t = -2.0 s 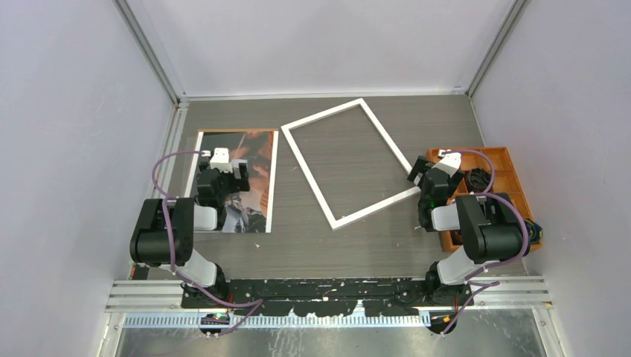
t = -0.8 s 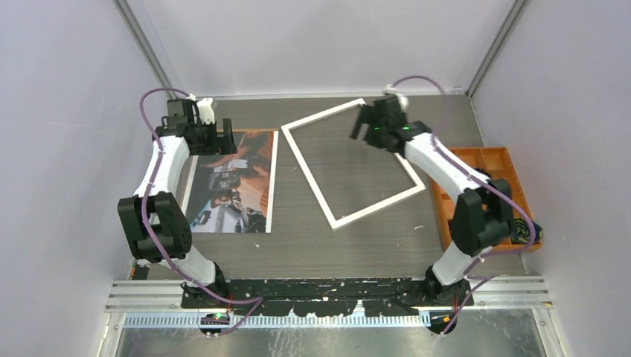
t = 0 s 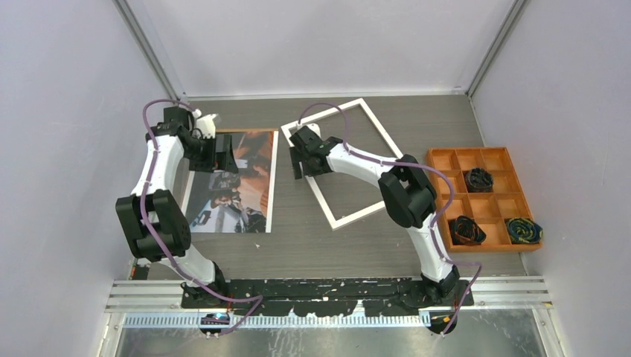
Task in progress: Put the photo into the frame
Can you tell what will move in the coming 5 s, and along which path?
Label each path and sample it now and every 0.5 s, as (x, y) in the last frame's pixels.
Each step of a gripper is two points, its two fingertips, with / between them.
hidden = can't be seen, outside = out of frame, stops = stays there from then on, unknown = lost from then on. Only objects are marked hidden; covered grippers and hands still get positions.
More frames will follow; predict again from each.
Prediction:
wooden picture frame: (351, 161) (351, 161) (340, 165) (309, 159) (284, 160) (271, 164) (283, 164) (299, 162) (315, 163) (325, 175) (333, 190)
robot's left gripper: (214, 171)/(237, 170) (216, 179)/(240, 179) (229, 182)/(252, 185) (223, 172)/(247, 171) (223, 157)/(247, 153) (224, 148)/(248, 141) (236, 136)/(261, 134) (251, 126)/(277, 127) (245, 138)/(272, 143) (241, 168)/(265, 181) (251, 162)/(271, 180)
robot's right gripper: (302, 174)/(323, 170) (304, 178)/(315, 176) (301, 176)/(307, 175) (269, 146)/(274, 147) (254, 136)/(258, 140) (246, 135)/(249, 139) (255, 130)/(263, 141) (282, 122)/(298, 138) (312, 135)/(330, 142) (345, 155)/(357, 158) (369, 194)/(377, 196)

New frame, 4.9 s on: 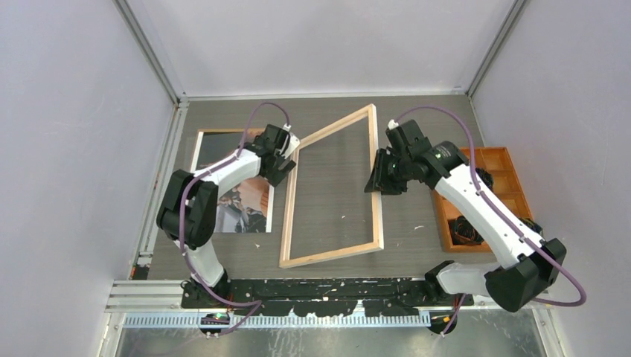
wooden picture frame: (332, 189) (337, 195) (341, 198) (344, 199) (353, 201) stops
robot's left gripper: (251, 160)/(272, 179) (261, 167)/(278, 188) (268, 167)/(284, 189) (272, 171)/(287, 193) (281, 184)/(295, 207) (223, 145)/(248, 158) (156, 190)/(184, 194) (160, 207)/(185, 211) stops
robot's right gripper: (367, 191)/(375, 192) (383, 199)/(391, 200) (387, 204)/(396, 205) (387, 201)/(398, 202) (396, 198)/(408, 199) (340, 146)/(369, 151) (255, 194)/(281, 194) (257, 216)/(280, 219) (253, 222)/(275, 227) (253, 221)/(270, 226) (243, 207)/(258, 214)

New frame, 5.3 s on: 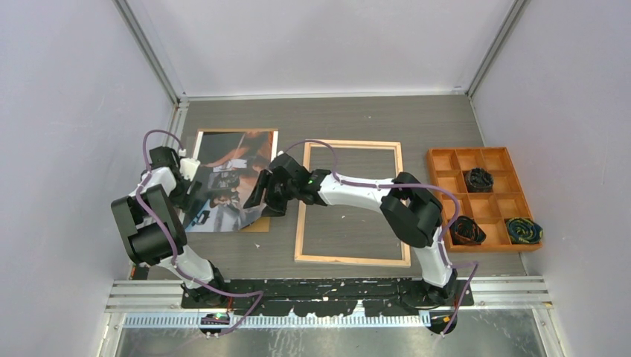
clear plastic sheet: (231, 178) (230, 178) (230, 177) (246, 170) (296, 178) (330, 191) stops
robot's left gripper: (162, 203)/(185, 211) (163, 202)/(185, 211) (163, 201)/(185, 211) (167, 187)/(193, 195) (215, 177)/(237, 193) (241, 180)/(260, 200) (246, 173)/(265, 191) (256, 175)/(274, 192) (259, 175)/(277, 192) stops
robot's right gripper: (245, 207)/(260, 214) (245, 206)/(258, 214) (257, 214)/(258, 215) (279, 193)/(279, 193) (356, 223)/(356, 223) (361, 226)/(389, 236) (365, 185)/(391, 198) (365, 178)/(387, 191) (363, 154)/(382, 167) (358, 150)/(372, 162) (360, 144)/(367, 158)

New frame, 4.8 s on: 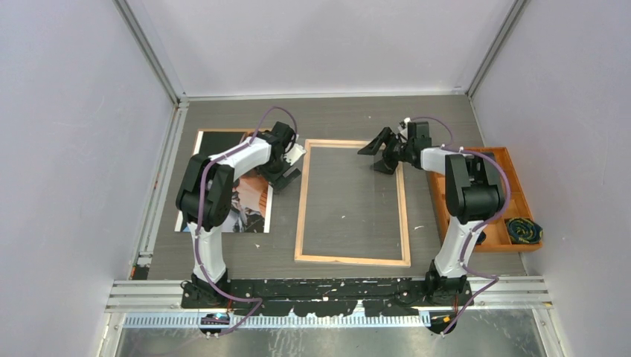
clear plastic sheet: (330, 191) (330, 189) (330, 191) (330, 191) (335, 195) (340, 198) (345, 200) (343, 201) (348, 199) (344, 200) (339, 196)
robot's left gripper: (260, 174)/(277, 192) (261, 174)/(277, 192) (262, 175)/(278, 192) (264, 176)/(280, 193) (269, 175)/(287, 192) (276, 175)/(295, 191) (286, 185)/(304, 198) (291, 184)/(309, 196) (292, 182)/(306, 191) (295, 181)/(302, 185) (284, 171)/(300, 180)
robot's right gripper: (359, 153)/(369, 166) (360, 143)/(363, 157) (360, 164)/(367, 175) (356, 189)/(359, 193) (374, 172)/(374, 172) (382, 174)/(382, 175) (387, 179)/(387, 179) (393, 188)/(393, 188) (395, 176)/(395, 176) (389, 184)/(389, 184) (380, 174)/(380, 174)

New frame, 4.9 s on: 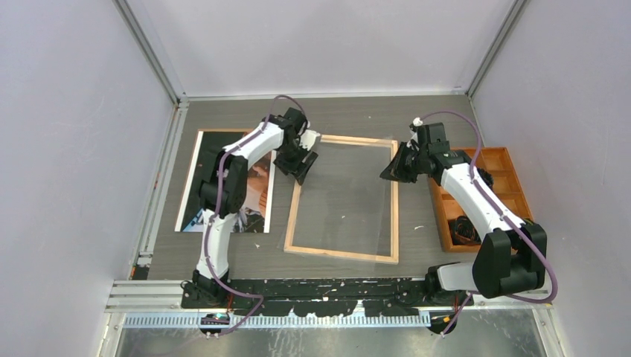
clear plastic sheet: (339, 198) (335, 186) (328, 188) (329, 194) stops
robot's left gripper: (287, 174)/(301, 182) (264, 166)/(282, 176) (267, 179)/(283, 188) (269, 189)/(282, 197) stops
robot's right gripper: (382, 176)/(382, 176) (372, 157)/(372, 157) (365, 157)/(366, 157) (365, 174)/(375, 180) (361, 189)/(383, 202) (354, 222)/(374, 237) (343, 223)/(361, 239) (344, 219)/(355, 235) (343, 205)/(351, 219) (338, 199)/(346, 208) (348, 199)/(351, 201)

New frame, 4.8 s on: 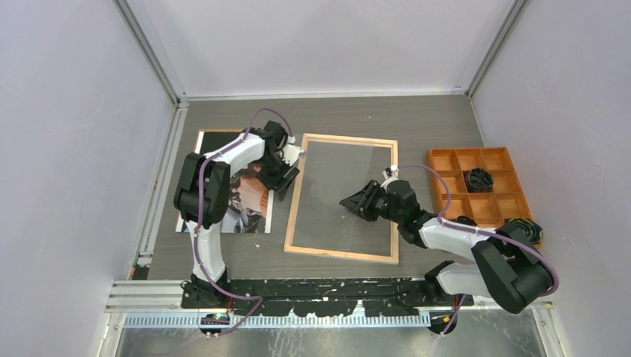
clear plastic sheet: (327, 194) (327, 192) (329, 191) (334, 192) (338, 192) (340, 191) (342, 191) (342, 191) stops
robot's left gripper: (272, 190)/(283, 199) (272, 179)/(288, 191) (264, 173)/(281, 185) (264, 174)/(282, 185) (265, 178)/(282, 189) (267, 179)/(284, 190) (269, 180)/(286, 191) stops
robot's right gripper: (342, 201)/(346, 205) (357, 189)/(357, 189) (368, 198)/(368, 198) (376, 204)/(376, 204) (378, 201)/(378, 201) (379, 195)/(379, 195) (381, 196)/(381, 196) (381, 198)/(381, 198) (381, 194)/(381, 194) (383, 196)/(383, 196) (376, 187)/(376, 187)

